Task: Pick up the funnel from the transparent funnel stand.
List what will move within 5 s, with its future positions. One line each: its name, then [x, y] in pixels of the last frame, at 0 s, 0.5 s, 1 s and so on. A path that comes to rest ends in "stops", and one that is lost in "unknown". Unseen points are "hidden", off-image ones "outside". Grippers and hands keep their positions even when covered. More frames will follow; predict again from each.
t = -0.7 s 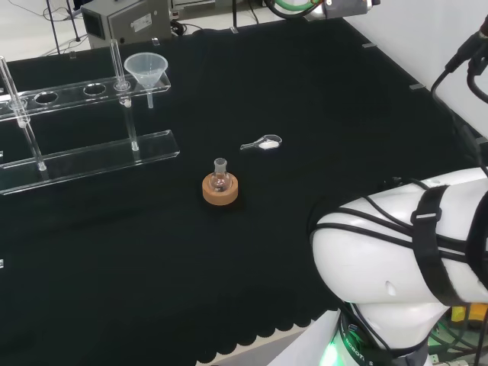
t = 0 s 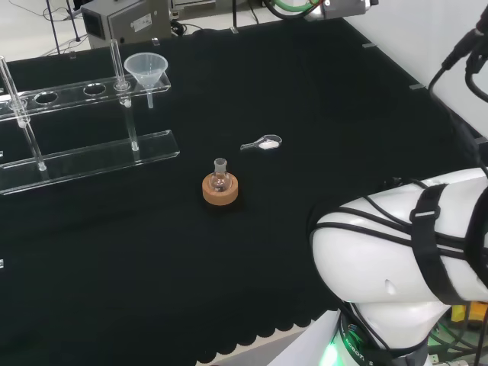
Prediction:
robot's hand: outside outside outside outside [169, 20] [150, 40] [143, 51] [141, 59] [144, 66] stops

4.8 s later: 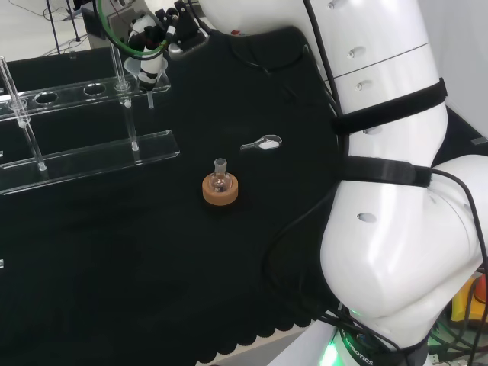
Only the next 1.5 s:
translucent plastic funnel: [147, 74] [147, 67] [147, 59] [147, 52]
robot's hand: [140, 67] [149, 68] [152, 77] [149, 51]

